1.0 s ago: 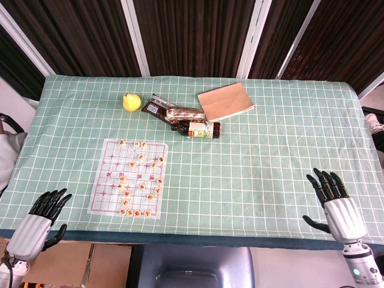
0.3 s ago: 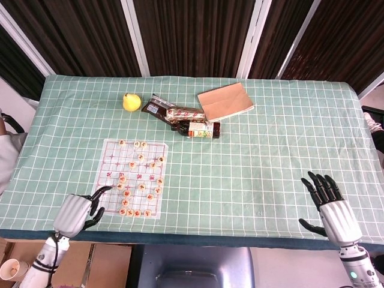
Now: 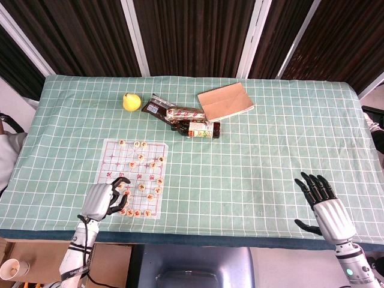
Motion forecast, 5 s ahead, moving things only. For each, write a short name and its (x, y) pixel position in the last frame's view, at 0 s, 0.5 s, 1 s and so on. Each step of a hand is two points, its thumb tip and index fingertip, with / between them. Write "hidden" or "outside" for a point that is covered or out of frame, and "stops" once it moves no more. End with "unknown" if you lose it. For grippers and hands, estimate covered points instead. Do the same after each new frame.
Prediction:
round wooden Chinese chess piece: (150, 197) (150, 197) (150, 197) (150, 197) (149, 198) (149, 195) (148, 180) stops
left robot hand: (126, 196)/(130, 182) (141, 194)/(145, 183) (148, 202)/(151, 190) (148, 202)/(151, 190) (148, 203)/(150, 194) (148, 199)/(149, 191) (148, 184)/(148, 176) (147, 183)/(148, 175) (147, 185)/(149, 177) (150, 184)/(151, 175) (121, 186)/(124, 161)
right robot hand: (295, 220)/(295, 179) (292, 223)/(290, 182) (293, 224)/(292, 182) (295, 224)/(295, 181) (296, 224)/(296, 181) (296, 224)/(296, 181) (298, 221)/(299, 178) (300, 221)/(302, 178) (301, 221)/(303, 178) (301, 220)/(304, 178) (306, 222)/(310, 179)

